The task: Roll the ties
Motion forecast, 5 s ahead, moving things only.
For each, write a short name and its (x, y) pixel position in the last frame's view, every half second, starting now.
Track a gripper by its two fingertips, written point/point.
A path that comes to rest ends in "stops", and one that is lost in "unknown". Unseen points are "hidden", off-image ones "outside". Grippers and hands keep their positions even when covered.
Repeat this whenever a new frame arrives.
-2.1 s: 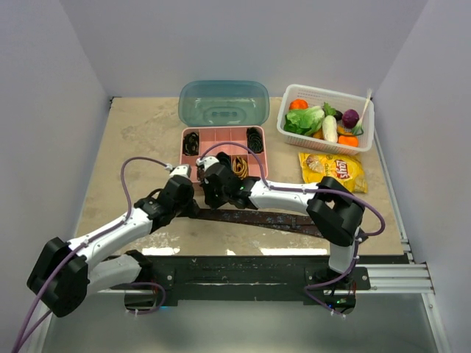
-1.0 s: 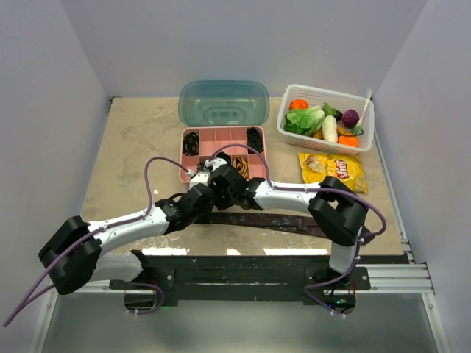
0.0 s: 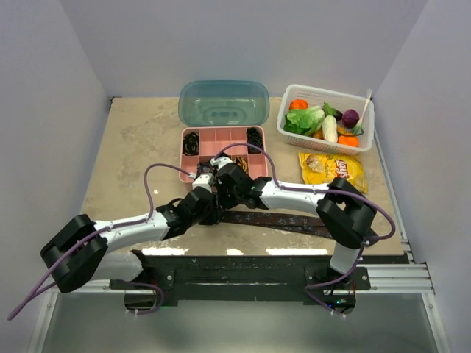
dark patterned tie: (290, 224) (289, 223) (286, 223) (286, 223) (286, 223) (286, 223) (284, 222) (282, 222) (281, 221) stops
robot's left gripper: (216, 214)/(223, 214) (204, 212)/(218, 212) (191, 205)/(205, 203) (188, 207)/(205, 203) (195, 213)/(210, 209) (200, 215)/(210, 211) (206, 214)/(206, 214) (201, 209)/(202, 209) (198, 207)/(198, 207) stops
robot's right gripper: (220, 203)/(220, 203) (214, 197)/(214, 197) (209, 202)/(209, 202) (211, 208)/(211, 208) (218, 214)/(218, 214) (217, 214)/(217, 214) (216, 214)/(216, 214) (210, 209)/(210, 209) (209, 208)/(209, 208) (209, 212)/(209, 212) (210, 213)/(210, 213)

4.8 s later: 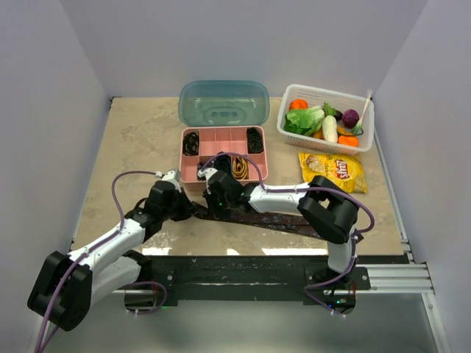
dark patterned tie: (278, 221) (277, 221) (276, 221) (274, 221) (272, 221) (270, 221) (268, 222) (269, 222) (273, 222) (278, 223) (283, 223)
robot's left gripper: (196, 209)/(196, 209) (195, 209)/(195, 209) (195, 208)/(195, 208) (196, 208)/(196, 208) (197, 207)/(198, 207) (189, 206)/(189, 206) (186, 208)/(186, 208) (183, 211)/(184, 211) (189, 213)/(190, 213) (197, 215)/(198, 216) (205, 215)/(212, 216)
robot's right gripper: (210, 214)/(210, 214) (210, 212)/(210, 212) (208, 211)/(208, 211) (204, 212)/(204, 212) (203, 212)/(203, 212) (202, 204)/(202, 204) (219, 196)/(219, 196) (226, 190)/(226, 190) (232, 187)/(232, 187) (235, 190)/(235, 190) (236, 192)/(236, 192)

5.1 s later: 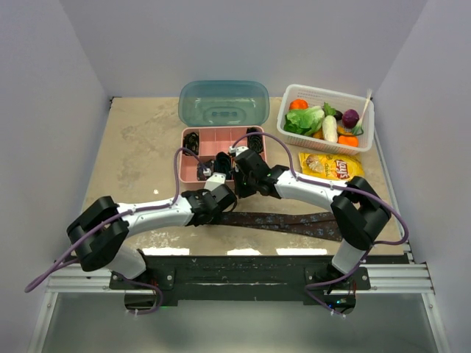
robot's left gripper: (206, 215)/(216, 217) (213, 217)/(226, 219) (206, 207)/(219, 207) (192, 207)/(206, 202) (193, 216)/(204, 211) (195, 219)/(207, 214) (198, 219)/(209, 214) (203, 222)/(211, 217) stops
robot's right gripper: (236, 192)/(236, 192) (236, 192)/(236, 192) (232, 191)/(232, 191) (217, 202)/(217, 202) (214, 208)/(214, 208) (218, 214)/(218, 214) (221, 218)/(221, 218) (221, 219)/(221, 219) (224, 217)/(224, 217) (219, 219)/(219, 219) (219, 225)/(219, 225)

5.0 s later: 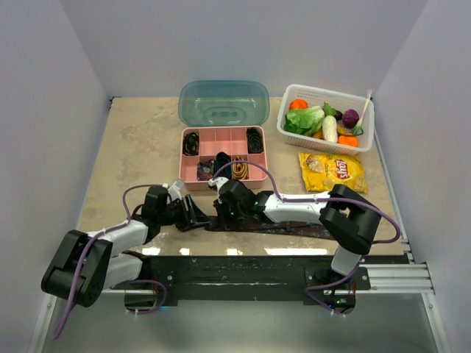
dark patterned tie: (283, 226) (283, 226) (283, 225) (277, 221) (276, 220) (274, 220) (274, 220) (273, 220) (272, 219) stops
robot's left gripper: (205, 223)/(211, 220) (209, 224)/(214, 221) (212, 221)/(213, 221) (208, 211)/(209, 210) (204, 208)/(206, 208) (203, 211)/(205, 210) (203, 211)/(205, 211) (202, 211)/(203, 210) (199, 209)/(200, 209) (200, 208)/(202, 207) (198, 204)/(200, 203)
robot's right gripper: (219, 225)/(219, 225) (219, 225)/(219, 225) (219, 224)/(219, 224) (213, 213)/(213, 213) (215, 206)/(215, 206) (218, 209)/(218, 209) (225, 214)/(225, 214) (224, 213)/(224, 213) (214, 211)/(214, 211) (210, 213)/(210, 213) (209, 211)/(209, 211)

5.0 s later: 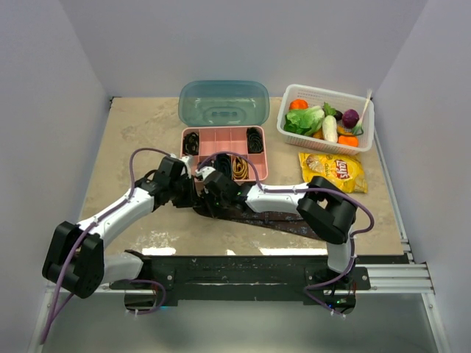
dark patterned tie: (269, 219) (255, 217) (247, 218) (248, 218) (252, 219) (256, 220) stops
robot's left gripper: (198, 204)/(200, 204) (182, 201)/(184, 201) (177, 206)/(179, 206) (183, 212)/(185, 213) (189, 214)/(196, 216) (196, 206)/(210, 208) (180, 200)/(199, 197) (173, 208)/(186, 198) (178, 207)/(188, 198) (179, 212)/(192, 203) (182, 215)/(193, 207)
robot's right gripper: (209, 212)/(209, 212) (216, 194)/(216, 194) (226, 195)/(226, 195) (230, 195)/(230, 195) (232, 196)/(232, 196) (230, 191)/(230, 191) (218, 196)/(218, 196) (203, 201)/(203, 201) (199, 205)/(199, 205) (200, 212)/(200, 212) (203, 214)/(203, 214)

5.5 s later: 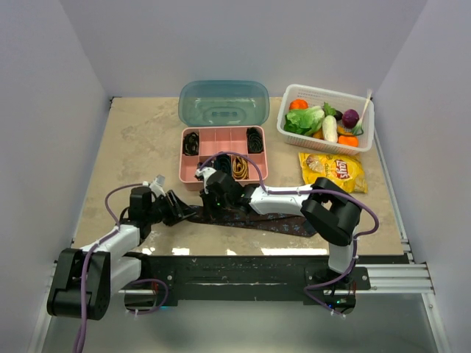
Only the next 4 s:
dark patterned tie: (256, 220) (254, 219) (252, 218) (247, 216) (243, 211) (240, 205) stops
robot's left gripper: (191, 214)/(196, 210) (193, 212)/(195, 211) (188, 206)/(191, 204) (186, 201)/(188, 200) (187, 206)/(189, 205) (184, 207)/(187, 205) (183, 204)/(186, 203) stops
robot's right gripper: (204, 215)/(204, 215) (204, 215)/(204, 215) (207, 216)/(207, 216) (209, 217)/(209, 217) (212, 215)/(212, 215) (210, 214)/(210, 214) (197, 208)/(197, 208) (195, 209)/(195, 209) (206, 191)/(206, 191)

